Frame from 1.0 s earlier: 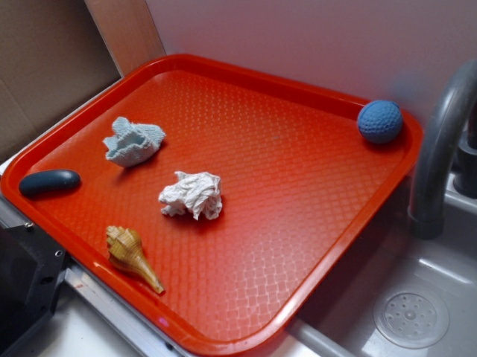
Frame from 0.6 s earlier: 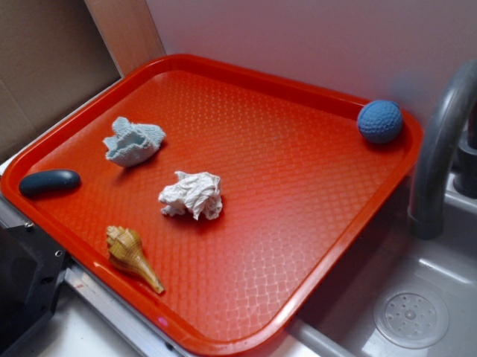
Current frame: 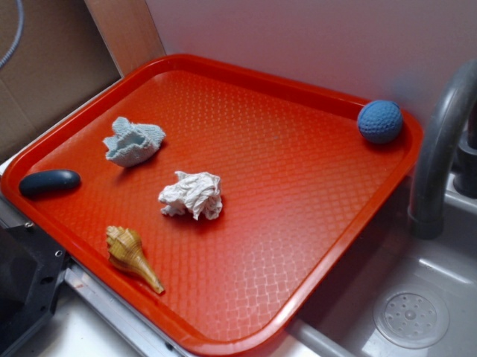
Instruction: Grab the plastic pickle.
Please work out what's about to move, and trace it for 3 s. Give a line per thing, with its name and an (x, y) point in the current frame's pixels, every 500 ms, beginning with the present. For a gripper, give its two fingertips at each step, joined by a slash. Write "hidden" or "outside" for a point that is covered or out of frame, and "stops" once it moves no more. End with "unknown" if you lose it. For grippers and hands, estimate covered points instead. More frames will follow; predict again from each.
dark green plastic pickle: (49, 182) (49, 182) (49, 182) (49, 182) (49, 183) (45, 161) (83, 57)
robot's right gripper: outside (22, 134)/(31, 162) (39, 157)/(55, 190) (39, 157)/(55, 189) (49, 161)/(61, 193) (51, 167)/(59, 190) (85, 72)/(100, 90)

